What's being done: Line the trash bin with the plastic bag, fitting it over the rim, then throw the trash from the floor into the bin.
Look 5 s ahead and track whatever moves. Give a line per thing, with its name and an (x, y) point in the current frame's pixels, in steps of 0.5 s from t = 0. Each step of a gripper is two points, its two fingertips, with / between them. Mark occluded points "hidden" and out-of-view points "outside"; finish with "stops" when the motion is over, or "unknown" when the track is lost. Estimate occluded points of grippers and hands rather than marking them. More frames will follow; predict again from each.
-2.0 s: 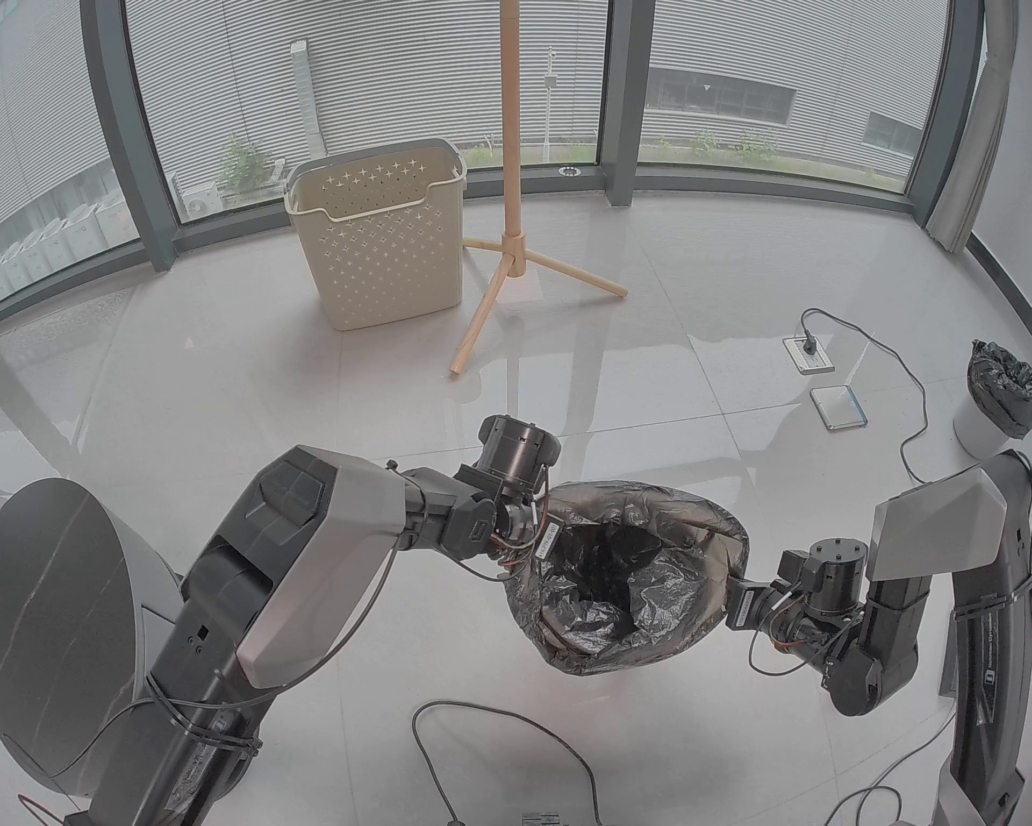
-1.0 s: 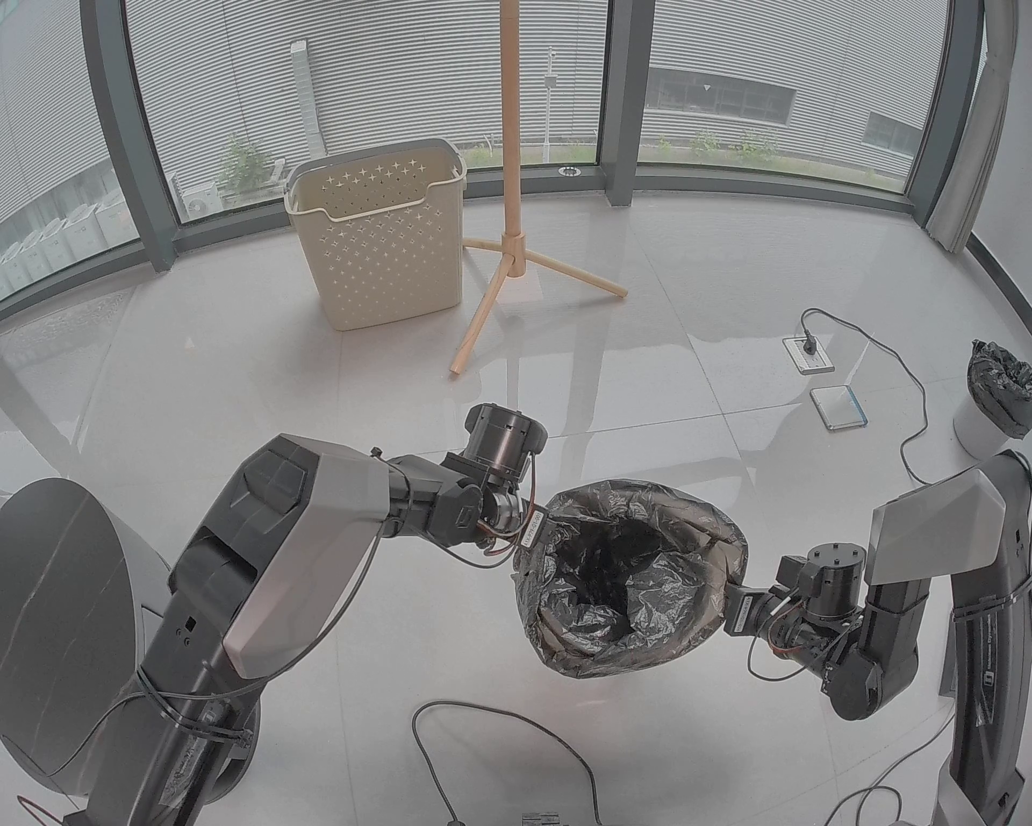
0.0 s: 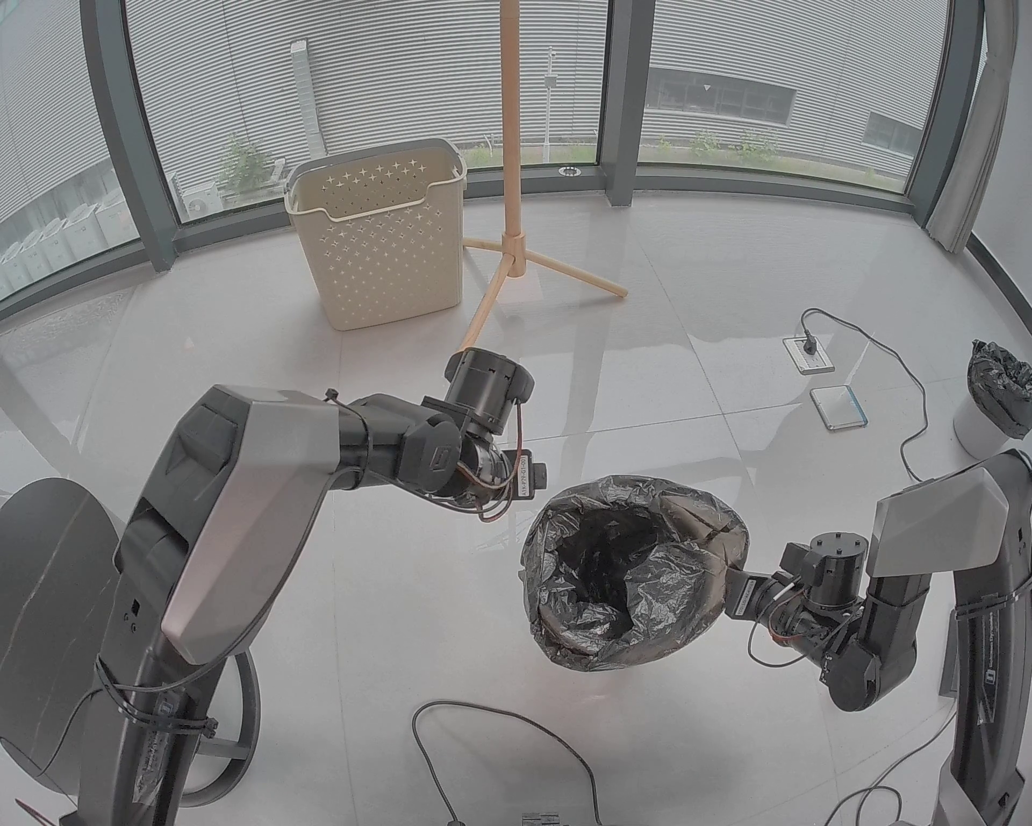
black plastic bag: (632, 573) (618, 579) (618, 579) (617, 573) (581, 550) (493, 516) (463, 518) (450, 519) (375, 539) (345, 548) (344, 551)
crumpled white paper: hidden hidden (853, 663) (853, 657) (832, 626) (780, 568) (759, 558) (750, 555) (684, 540) (658, 535) (658, 538)
robot's left gripper: (471, 496)/(548, 493) (519, 480)/(604, 479) (541, 523)/(634, 547) (525, 519)/(605, 574) (534, 530)/(612, 587) (533, 530)/(612, 586) (543, 538)/(623, 592) (547, 548)/(633, 592) (513, 554)/(596, 604) (509, 559)/(593, 609) (522, 579)/(602, 633)
robot's right gripper: (732, 564)/(736, 565) (731, 585)/(786, 594) (771, 582)/(827, 591) (798, 556)/(858, 563) (798, 559)/(857, 565) (811, 558)/(869, 569) (821, 563)/(880, 576) (817, 565)/(876, 576) (814, 569)/(874, 579) (798, 554)/(856, 564) (815, 527)/(872, 544)

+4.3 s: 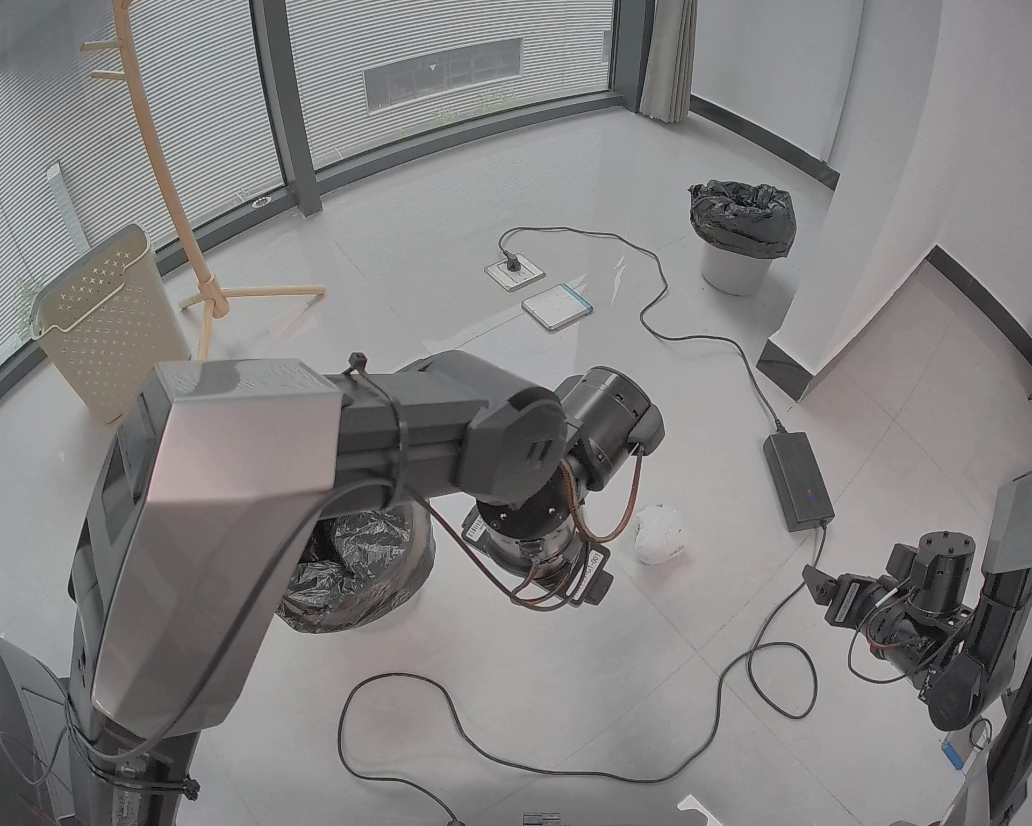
black plastic bag: (345, 547) (344, 550) (341, 562) (334, 599) (331, 616) (329, 627) (327, 640) stops
crumpled white paper: (658, 534) (658, 537) (658, 548) (661, 579) (663, 592) (664, 601) (666, 611) stops
robot's left gripper: (511, 555)/(595, 604) (517, 576)/(601, 624) (541, 592)/(616, 651) (542, 599)/(616, 657) (541, 603)/(616, 658) (544, 608)/(619, 663) (548, 610)/(622, 664) (553, 608)/(626, 657) (539, 624)/(612, 664) stops
robot's right gripper: (812, 562)/(871, 573) (804, 559)/(860, 573) (815, 496)/(869, 515) (783, 514)/(833, 539) (764, 424)/(815, 446) (724, 481)/(773, 503) (675, 503)/(722, 529) (669, 533)/(718, 560) (664, 545)/(714, 575) (664, 529)/(714, 560) (660, 530)/(708, 558)

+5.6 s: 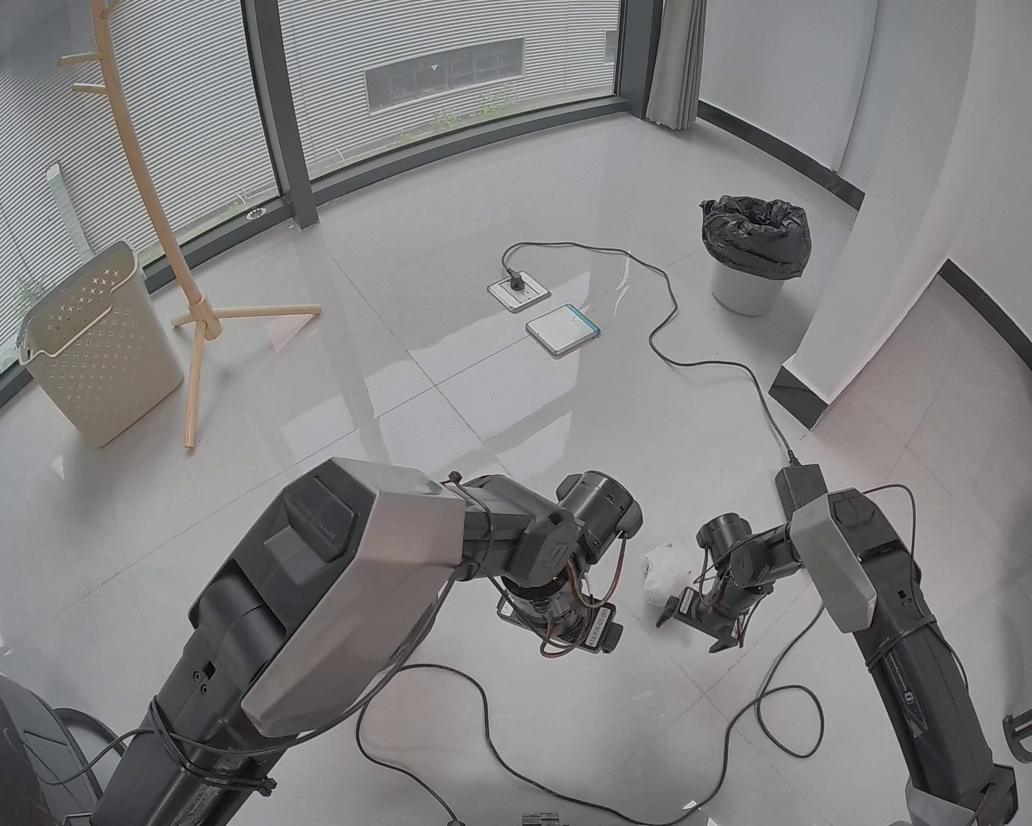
black plastic bag: (340, 590) (341, 588) (342, 587) (341, 595) (339, 603) (339, 613) (339, 630) (340, 647) stops
crumpled white paper: (669, 574) (668, 572) (668, 571) (669, 577) (670, 582) (671, 590) (675, 607) (678, 623) (683, 634) (695, 620) (697, 579)
robot's right gripper: (663, 619)/(713, 642) (672, 628)/(721, 645) (679, 636)/(730, 653) (685, 627)/(737, 644) (684, 594)/(735, 614) (686, 584)/(735, 608) (680, 577)/(727, 605) (670, 603)/(717, 629) (663, 618)/(711, 643) (689, 641)/(693, 643) (690, 606)/(693, 607)

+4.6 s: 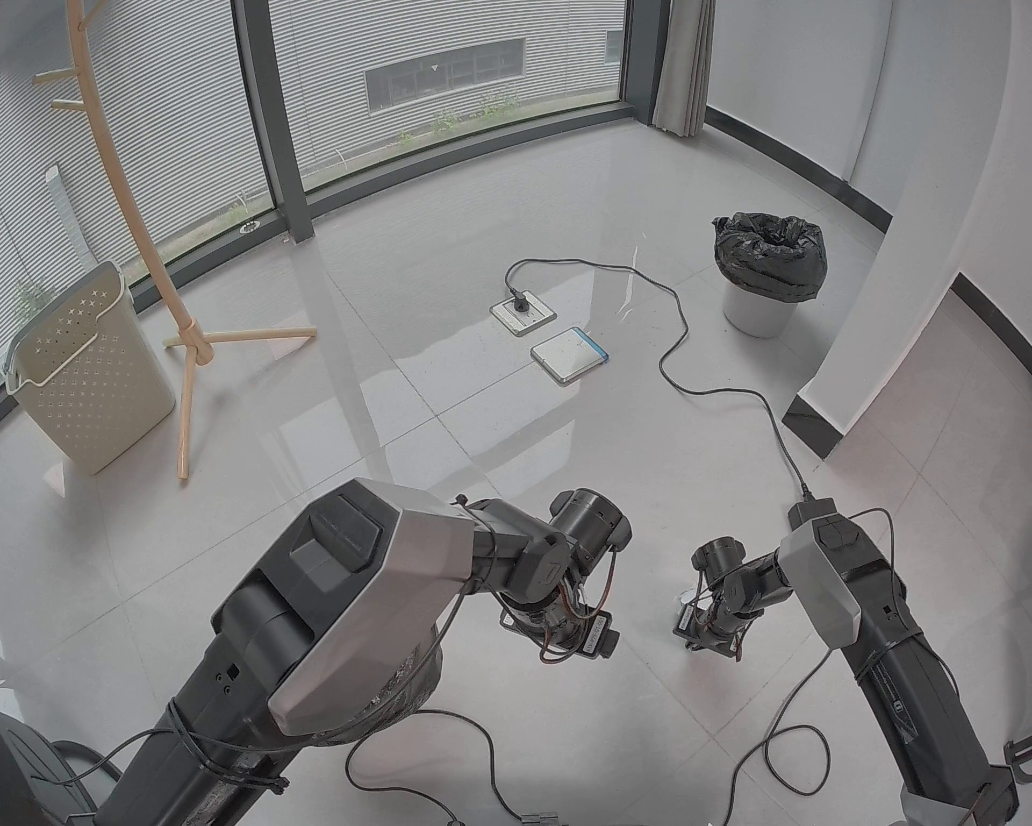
black plastic bag: (340, 650) (340, 650) (341, 649) (348, 647) (360, 653) (361, 653) (407, 642) (503, 627) (584, 618) (614, 580) (609, 518)
crumpled white paper: (698, 616) (697, 575) (698, 551) (687, 523) (671, 495) (669, 478) (667, 472) (656, 460) (652, 432) (648, 422) (645, 437)
robot's left gripper: (541, 637)/(612, 662) (542, 631)/(614, 655) (539, 620)/(609, 645) (517, 591)/(581, 620) (532, 561)/(596, 587) (527, 532)/(595, 556) (514, 520)/(583, 543) (509, 518)/(579, 542) (520, 497)/(585, 530) (507, 499)/(571, 531) (487, 501)/(550, 532)
robot's right gripper: (691, 639)/(695, 640) (689, 595)/(693, 597) (693, 596)/(697, 598) (677, 552)/(681, 553) (671, 538)/(676, 538) (675, 523)/(680, 522) (672, 517)/(677, 517) (666, 517)/(671, 517) (664, 489)/(668, 489) (652, 470)/(657, 471) (646, 490)/(651, 491)

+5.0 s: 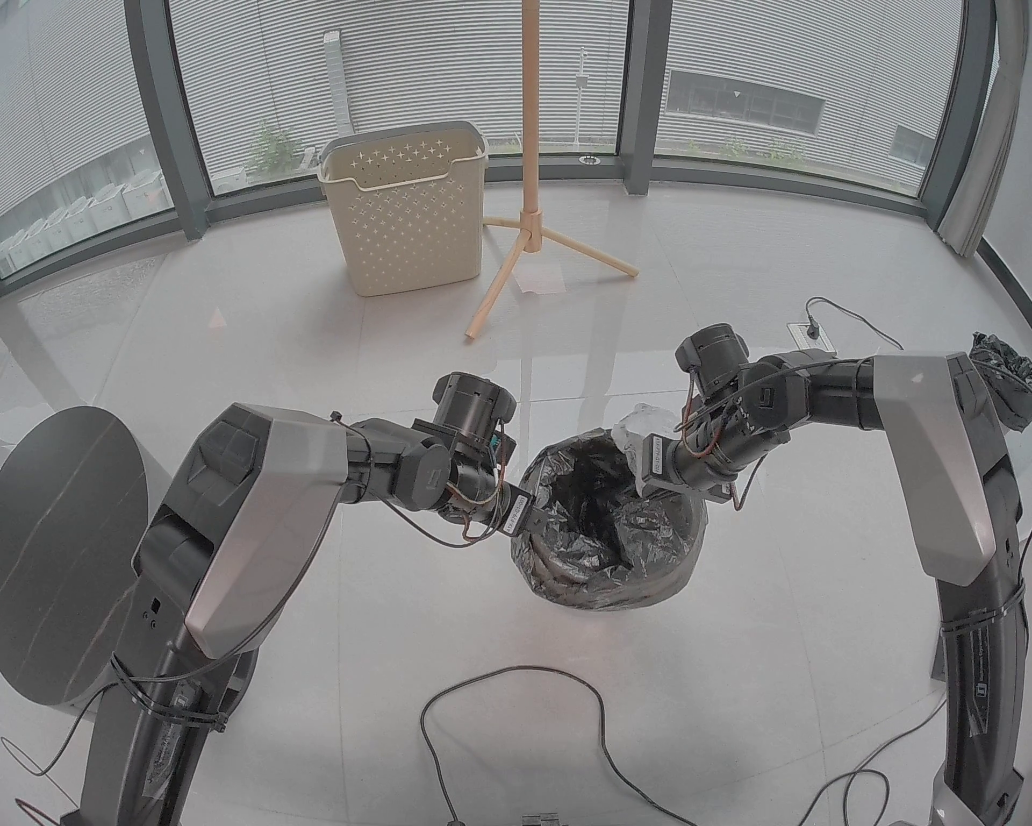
black plastic bag: (609, 518) (605, 486) stops
crumpled white paper: (645, 437) (629, 447) (632, 440) (617, 466) (602, 491) (593, 507) stops
robot's left gripper: (487, 501)/(550, 532) (494, 492)/(557, 524) (504, 449)/(560, 494) (503, 417)/(564, 457) (405, 419)/(467, 449) (290, 404)/(364, 434) (150, 334)/(236, 347) outside/(14, 312) outside (6, 764)/(59, 791) (16, 780)/(68, 802)
robot's right gripper: (646, 490)/(651, 491) (626, 499)/(630, 501) (627, 493)/(632, 494) (590, 483)/(656, 505) (687, 497)/(755, 500) (803, 485)/(871, 466) (1000, 452)/outside outside outside (970, 704)/(1024, 663) (961, 713)/(1015, 659)

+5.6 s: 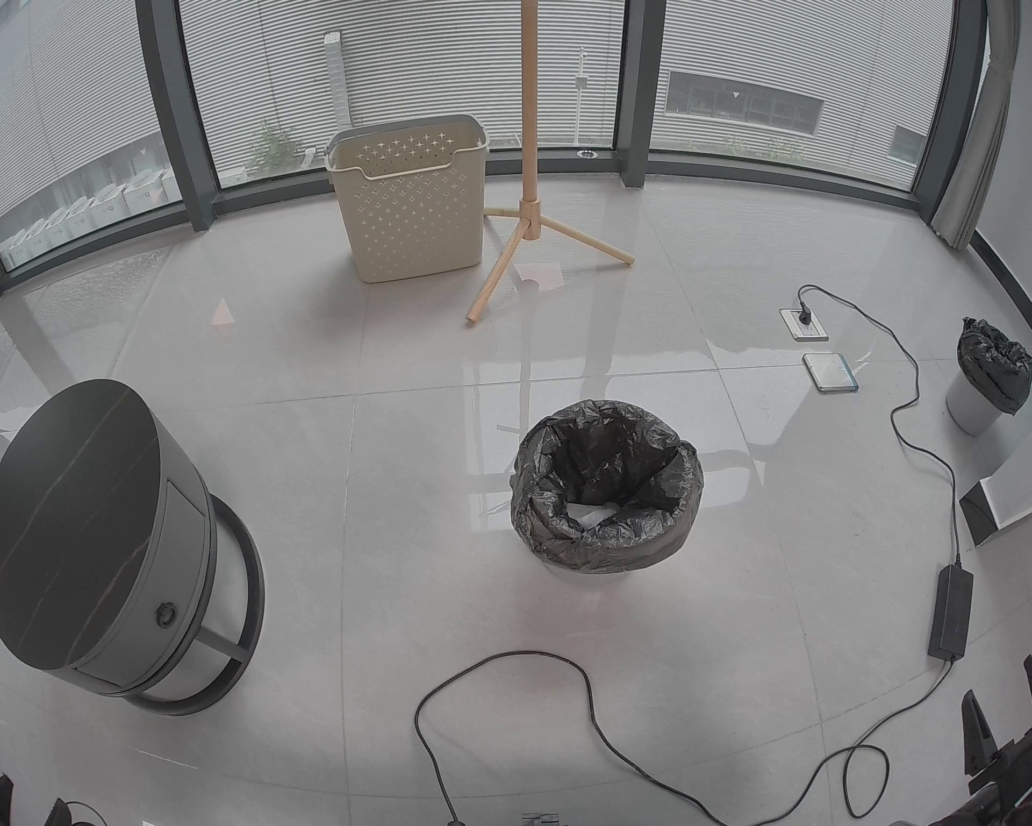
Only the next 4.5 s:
robot's left gripper: (14, 779)/(67, 802) (0, 768)/(51, 799) outside/(24, 789) outside/(39, 711) (52, 692)/(126, 731) (63, 694)/(142, 744) stops

